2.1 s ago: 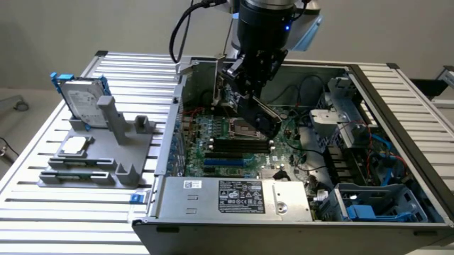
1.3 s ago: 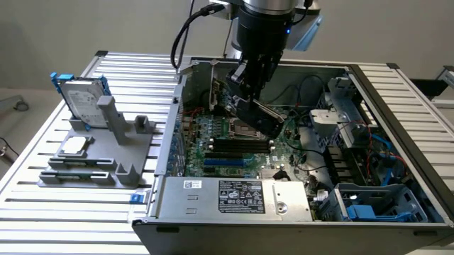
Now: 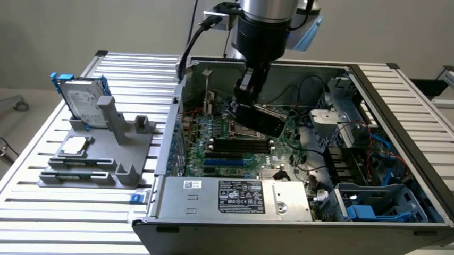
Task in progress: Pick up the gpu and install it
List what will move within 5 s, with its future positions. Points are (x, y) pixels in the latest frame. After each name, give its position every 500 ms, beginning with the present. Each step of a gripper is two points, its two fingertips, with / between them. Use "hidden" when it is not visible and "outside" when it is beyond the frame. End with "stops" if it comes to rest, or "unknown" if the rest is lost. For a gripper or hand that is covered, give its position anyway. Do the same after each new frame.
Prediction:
black graphics card: (247, 114) (247, 115) (246, 116) (246, 117) (246, 119) (244, 121) (241, 123) (239, 126) (236, 128) (234, 131) (233, 134)
gripper: (250, 107)/(247, 112) (249, 108)/(247, 114) (249, 110)/(247, 116) (248, 111)/(248, 117) (248, 112)/(248, 118) (246, 113)/(247, 119) (242, 115)/(243, 121) (240, 117)/(241, 123) (238, 120)/(239, 126) (236, 124)/(237, 130) (235, 126)/(236, 132)

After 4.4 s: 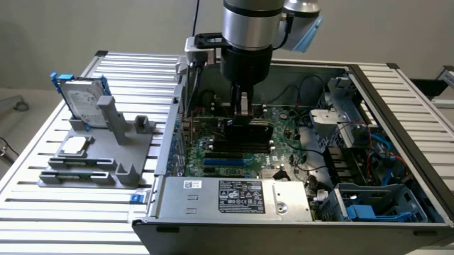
black graphics card: (234, 130) (233, 133) (232, 136) (231, 138) (230, 140) (229, 142) (228, 145) (227, 146) (226, 147) stops
gripper: (237, 123)/(237, 129) (235, 126)/(236, 132) (234, 128)/(235, 134) (233, 131)/(233, 137) (232, 134)/(232, 141) (231, 136)/(231, 143) (231, 138)/(231, 144) (230, 139)/(230, 146) (229, 140)/(230, 147) stops

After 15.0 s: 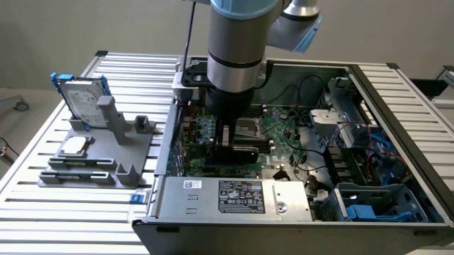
gripper: (223, 142)/(222, 156) (222, 137)/(222, 152) (222, 132)/(222, 146) (222, 133)/(222, 144) (222, 138)/(222, 139) (222, 138)/(222, 139) (222, 138)/(222, 139) (222, 138)/(222, 139) (222, 140)/(222, 140) stops

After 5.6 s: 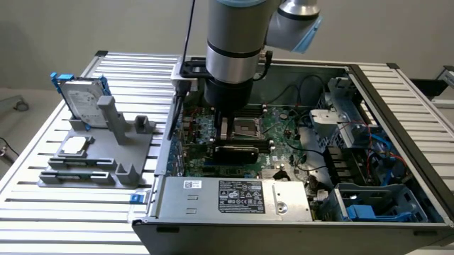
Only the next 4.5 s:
gripper: (221, 143)/(221, 143) (221, 143)/(221, 143) (221, 143)/(221, 144) (221, 144)/(221, 144) (221, 140)/(221, 140) (217, 137)/(217, 137) (208, 137)/(208, 137) (200, 136)/(200, 136) (193, 135)/(193, 135) (192, 133)/(192, 134)

